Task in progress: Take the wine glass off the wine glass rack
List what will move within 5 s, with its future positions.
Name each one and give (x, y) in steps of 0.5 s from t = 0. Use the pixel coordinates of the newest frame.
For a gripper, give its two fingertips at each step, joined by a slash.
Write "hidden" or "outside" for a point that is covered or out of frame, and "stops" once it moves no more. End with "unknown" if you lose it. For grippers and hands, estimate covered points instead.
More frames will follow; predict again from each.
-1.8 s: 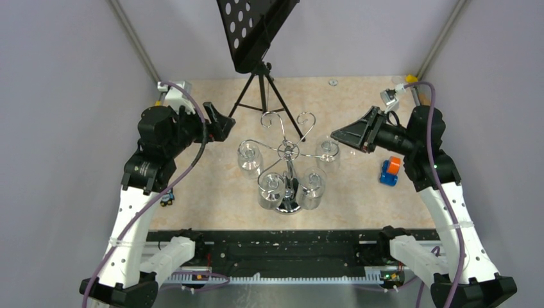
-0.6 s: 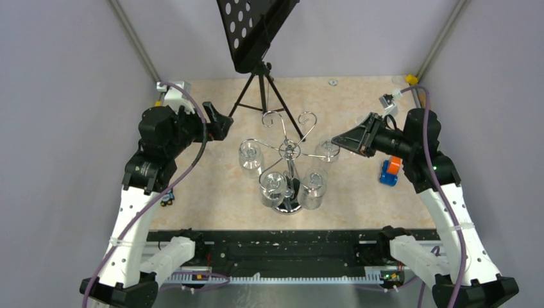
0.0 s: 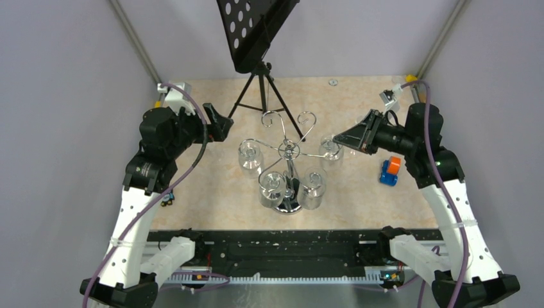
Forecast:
clear wine glass: (332, 151) (336, 151) (334, 152) (333, 153) (334, 154) (330, 156) (326, 153) (323, 149) (323, 139) (328, 122) (330, 105)
robot's left gripper: (207, 119)/(231, 119) (207, 118)/(231, 118) (207, 118)/(231, 118) (208, 119)/(231, 118) (208, 118)/(232, 118) (209, 118)/(233, 117) (213, 120)/(236, 120) (212, 120)/(235, 120) (211, 119)/(234, 120) (225, 109)/(243, 113) (238, 99)/(249, 102)
robot's right gripper: (334, 138)/(335, 138) (335, 135)/(335, 135) (335, 134)/(335, 134) (334, 137)/(334, 137) (335, 139)/(335, 139) (331, 141)/(331, 141) (326, 140)/(326, 140) (321, 133)/(321, 133) (325, 123)/(325, 123) (331, 111)/(331, 111) (336, 92)/(336, 92)

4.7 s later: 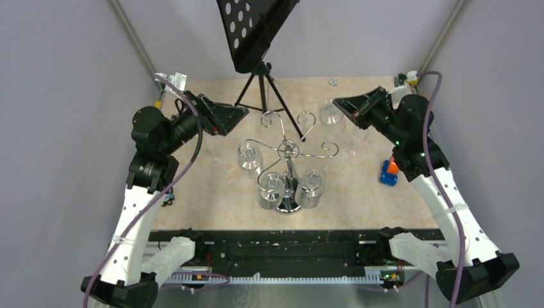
clear wine glass: (332, 115) (328, 95) (324, 76) (320, 72) (314, 78) (310, 82) (303, 85) (264, 96) (223, 111) hidden (184, 145)
robot's left gripper: (233, 104)/(247, 108) (251, 94)/(259, 98) (279, 83)/(282, 81) (297, 76)/(289, 74) (298, 82)/(288, 82) (295, 87)/(295, 87) (296, 90)/(296, 90) (266, 100)/(267, 100) (231, 114)/(232, 114) (190, 123)/(191, 123) (181, 132)/(182, 131)
robot's right gripper: (335, 101)/(335, 101) (334, 79)/(334, 79) (345, 58)/(345, 58) (347, 58)/(347, 58) (341, 64)/(341, 64) (340, 66)/(340, 66) (339, 67)/(326, 76) (349, 77)/(348, 85) (349, 81)/(351, 89) (354, 88)/(358, 96) (357, 94)/(365, 100)

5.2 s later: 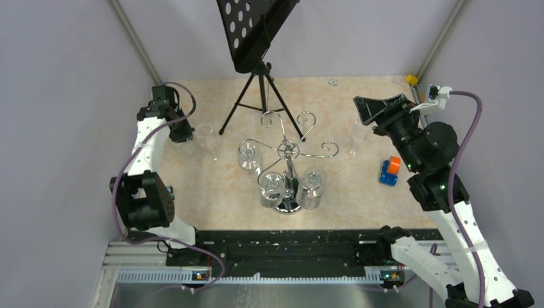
robot's left gripper: (189, 138)/(190, 138) (191, 144)/(192, 143) (187, 144)/(188, 143) (184, 146)/(190, 143) (161, 132)/(182, 120) (199, 125)/(212, 119) (234, 143)/(240, 141) (237, 147)/(243, 145) (240, 151)/(244, 150) stops
robot's right gripper: (357, 97)/(368, 102) (359, 99)/(371, 104) (359, 99)/(371, 104) (359, 99)/(371, 104) (357, 100)/(369, 105) (351, 101)/(362, 106) (347, 101)/(357, 105) stops

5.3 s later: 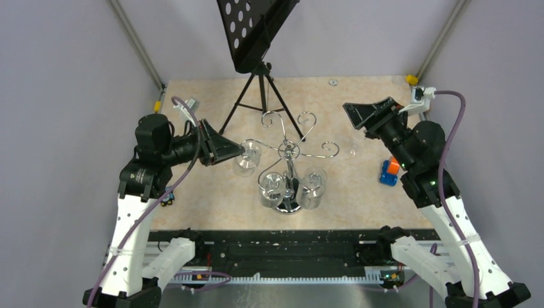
clear wine glass: (246, 159) (248, 160) (248, 158) (245, 154) (244, 150) (247, 148) (250, 152) (253, 157) (254, 163) (248, 171) (238, 174)
robot's left gripper: (243, 149)/(244, 147) (242, 149)/(245, 146) (243, 148)/(244, 147) (242, 143)/(242, 143) (239, 137)/(239, 137) (243, 135)/(243, 135) (247, 140)/(247, 140) (249, 146)/(249, 146) (252, 153)/(252, 153) (246, 162)/(246, 162) (238, 169)/(238, 169)

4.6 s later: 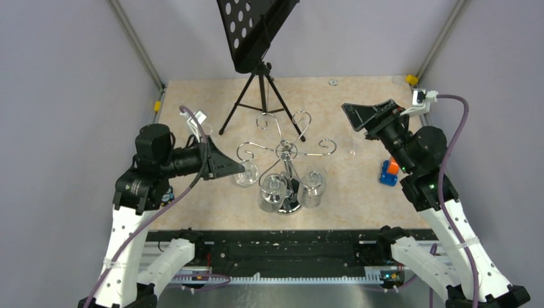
clear wine glass: (246, 174) (236, 174) (234, 157) (258, 114) (285, 70) (306, 65) (316, 67) (322, 63) (386, 49) (401, 98) (396, 134)
robot's left gripper: (244, 167)/(244, 167) (234, 166)/(234, 166) (230, 150)/(230, 150) (242, 98)/(242, 98) (265, 56)/(265, 56) (279, 50)/(279, 50) (283, 55)/(283, 55) (287, 64)/(269, 61) (259, 79)/(267, 84) (231, 97)/(252, 100) (221, 107)/(244, 110)
robot's right gripper: (344, 104)/(355, 109) (343, 103)/(352, 107) (341, 102)/(349, 105) (333, 96)/(338, 96) (332, 92)/(325, 84) (340, 93)/(324, 78) (333, 88)/(332, 87) (332, 78)/(332, 78) (382, 56)/(382, 56) (393, 100)/(393, 100) (388, 130)/(388, 130)

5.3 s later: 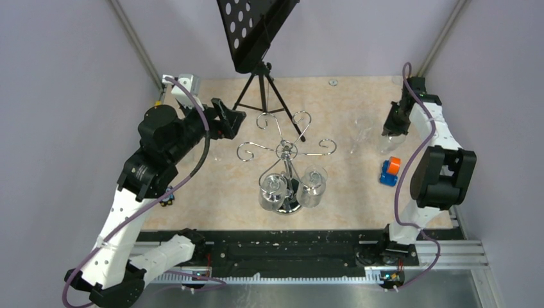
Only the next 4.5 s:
robot's left gripper: (221, 108)/(244, 112) (215, 107)/(239, 111) (208, 117)/(232, 119) (212, 132)/(232, 139) (232, 125)/(250, 133) (234, 115)/(254, 123) (232, 113)/(253, 121) stops
robot's right gripper: (385, 134)/(385, 134) (383, 137)/(385, 138) (382, 123)/(389, 125) (361, 112)/(371, 116) (332, 143)/(335, 146) (327, 155)/(330, 160) (329, 162)/(329, 166) (322, 167)/(322, 170) (322, 169)/(322, 171) (319, 172)/(319, 173)

